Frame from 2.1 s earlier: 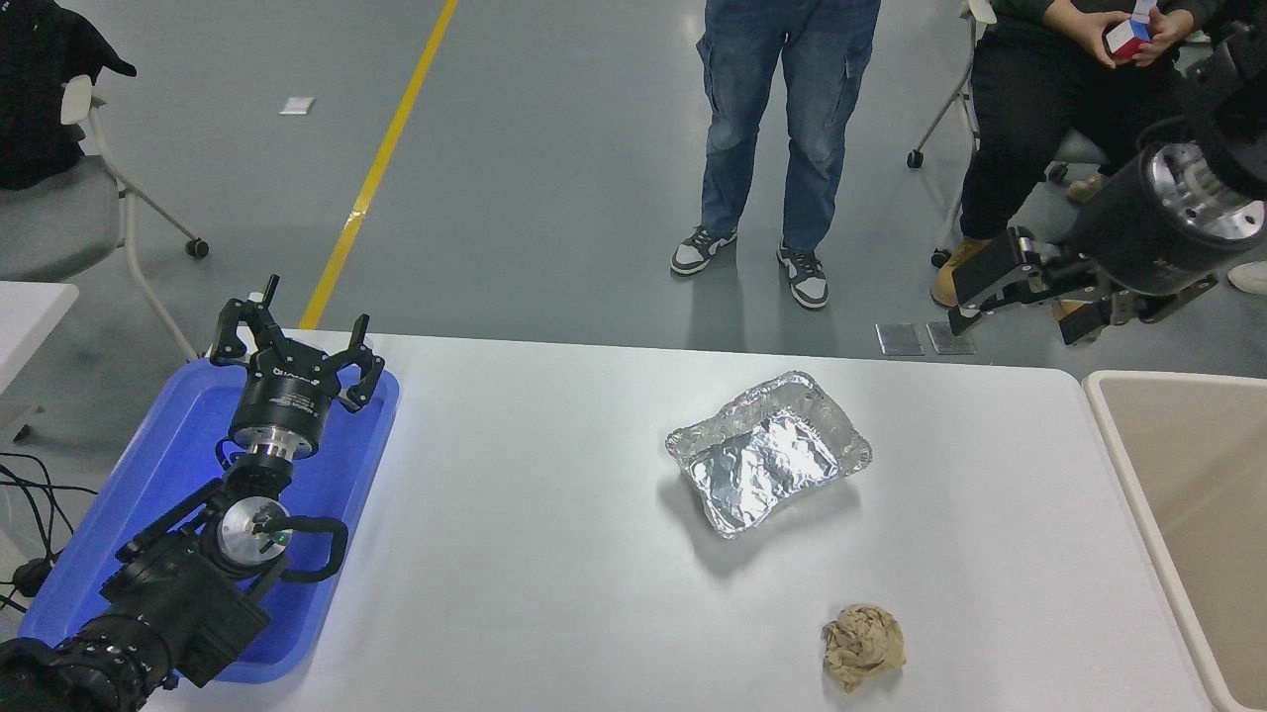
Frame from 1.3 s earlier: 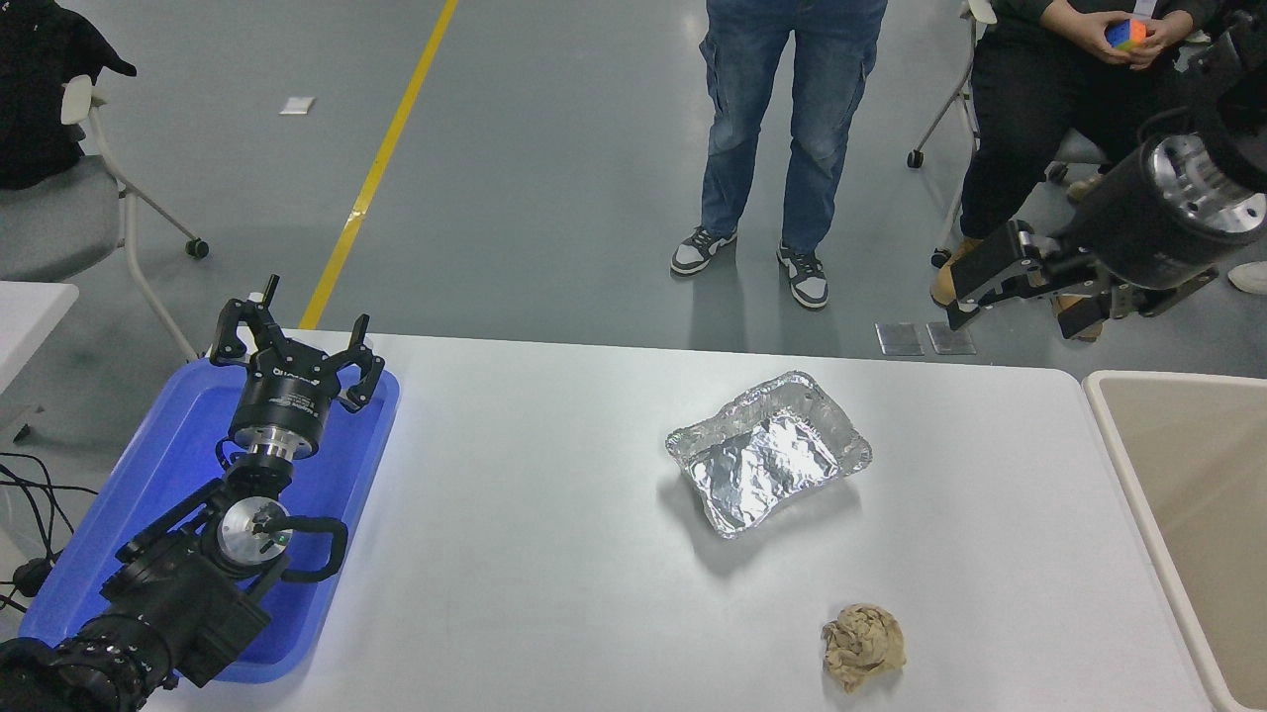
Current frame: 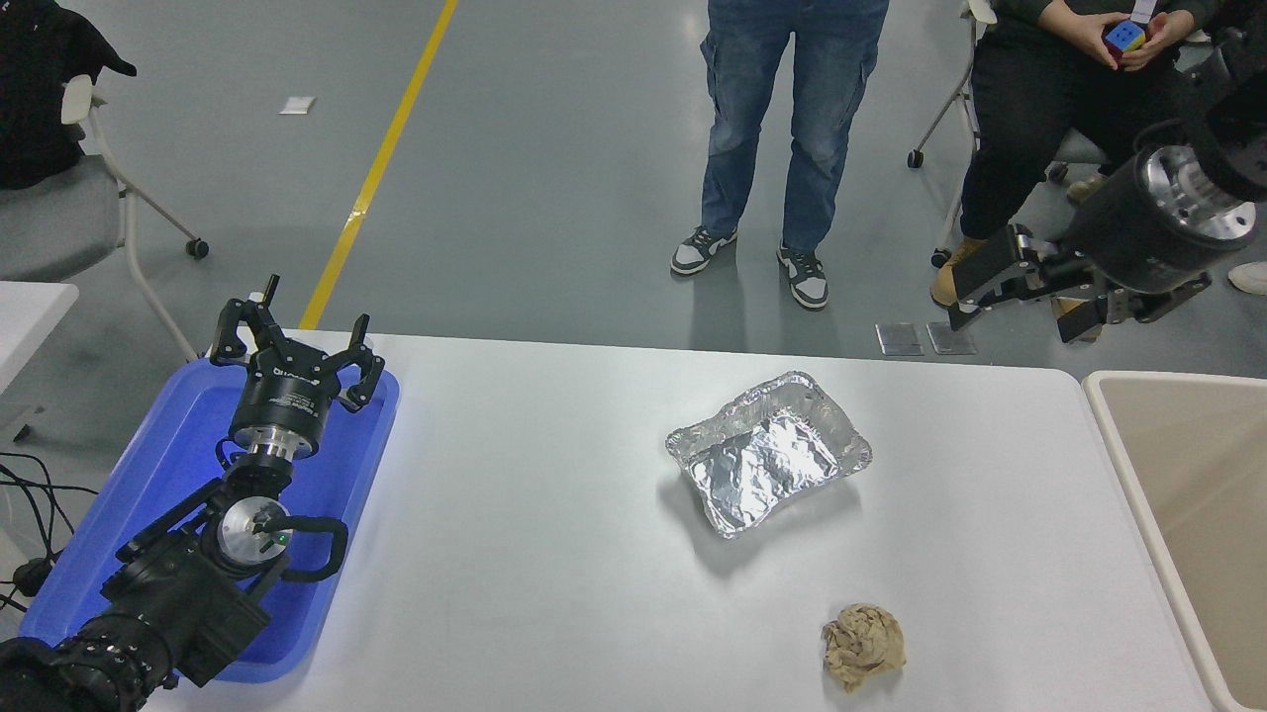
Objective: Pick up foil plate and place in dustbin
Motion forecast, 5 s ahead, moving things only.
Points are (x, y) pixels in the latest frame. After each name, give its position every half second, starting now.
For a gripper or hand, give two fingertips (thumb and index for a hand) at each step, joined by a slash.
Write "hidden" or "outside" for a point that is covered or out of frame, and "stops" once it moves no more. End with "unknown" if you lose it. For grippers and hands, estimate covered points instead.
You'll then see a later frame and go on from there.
robot's right gripper: (962, 315)/(1064, 328) (971, 293)/(1073, 308) (948, 316)/(1040, 336) (911, 327)/(994, 347) (875, 350)/(952, 367) (856, 387)/(929, 403) (823, 423)/(894, 438) (804, 458)/(873, 481) (784, 474)/(851, 504) (789, 468)/(843, 496) (806, 486)/(822, 493)

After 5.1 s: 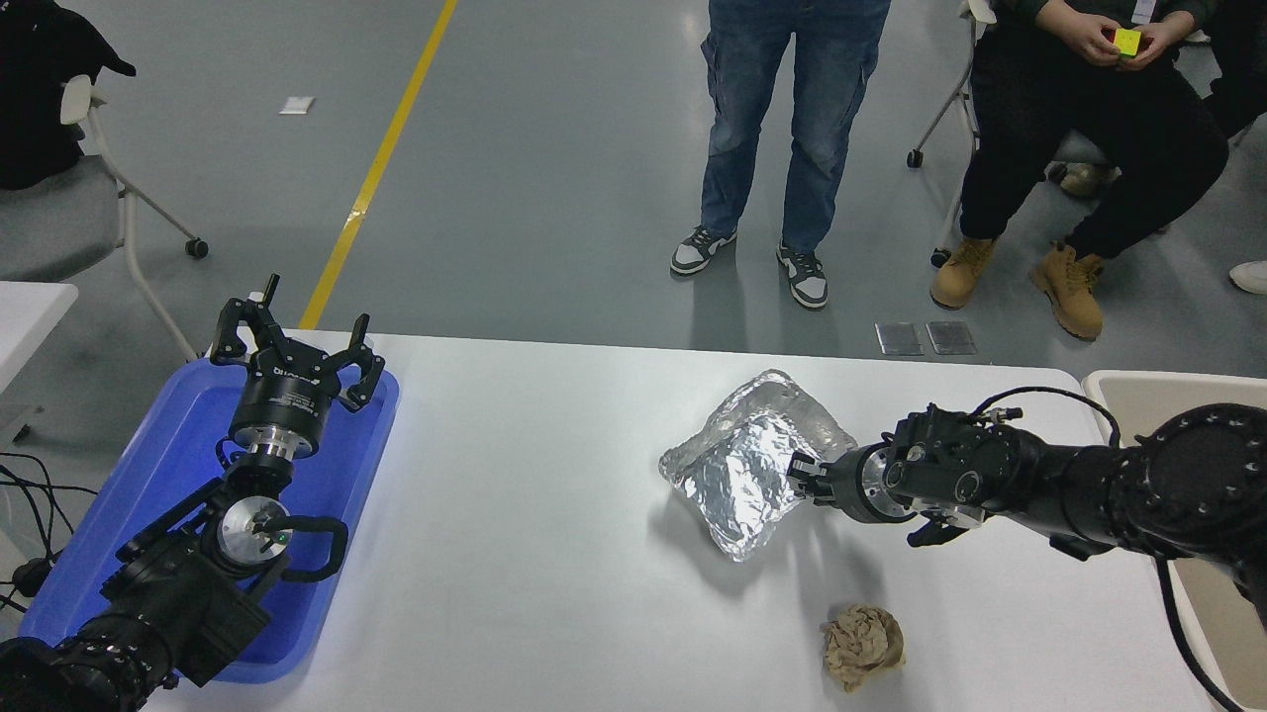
foil tray: (756, 463) (754, 507) (765, 460) (823, 379) (909, 275) (954, 226) (1020, 222) (1141, 245) (1239, 301) (1265, 393) (1265, 488)
robot's right gripper: (805, 488)/(819, 495) (811, 494)/(811, 494) (812, 462)/(812, 462) (882, 373)/(882, 373) (970, 271)/(970, 271) (1021, 211)/(1021, 211) (1073, 210)/(1073, 210) (1235, 234)/(1235, 234) outside outside outside

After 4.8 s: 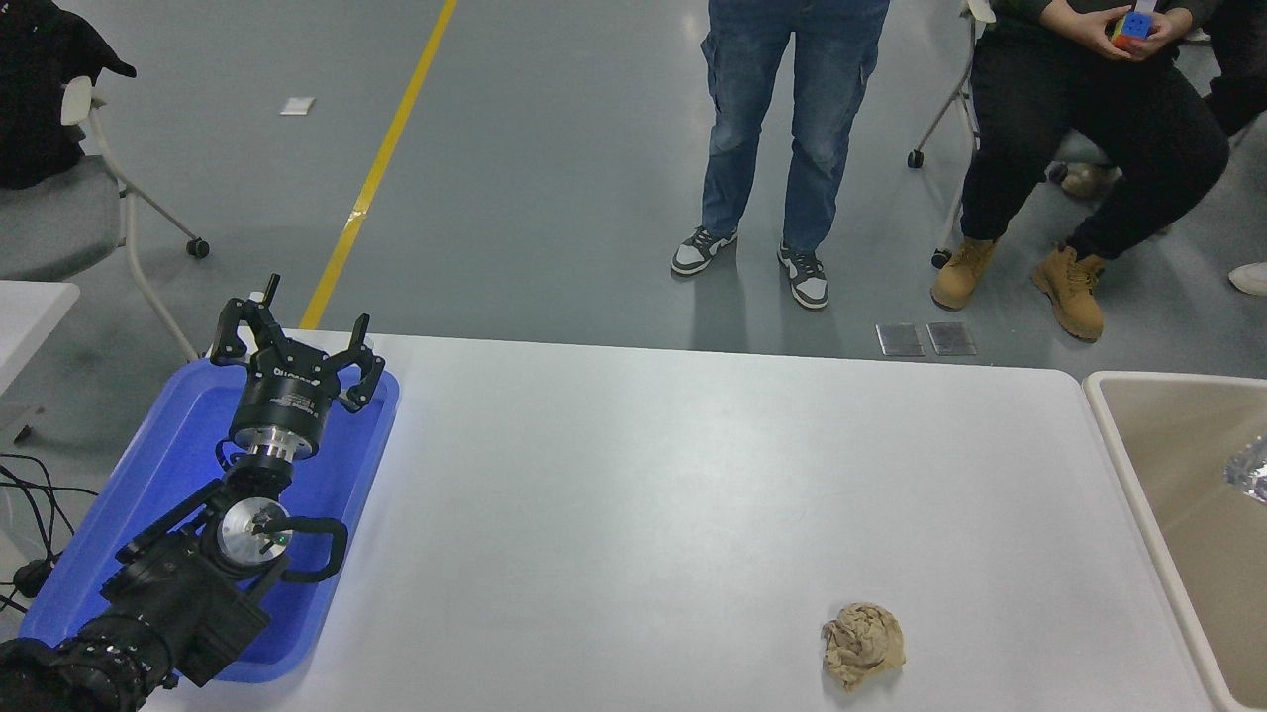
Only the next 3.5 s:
foil tray: (1265, 465) (1265, 527) hidden hidden hidden hidden hidden hidden
colourful puzzle cube: (1132, 30) (1111, 40) (1122, 38) (1105, 38) (1127, 31) (1117, 35) (1124, 32) (1113, 42)
left hand: (1126, 8)/(1126, 53) (1106, 18)/(1098, 62) (1119, 15)/(1113, 62) (1099, 15)/(1090, 61) (1123, 11)/(1118, 56) (1113, 14)/(1103, 57) (1120, 10)/(1114, 56) (1107, 18)/(1099, 63)
robot's right gripper: outside outside outside outside (1166, 188)/(1257, 226) (1013, 207)/(1106, 231) (945, 295)/(1043, 309) (913, 339)/(1014, 342)

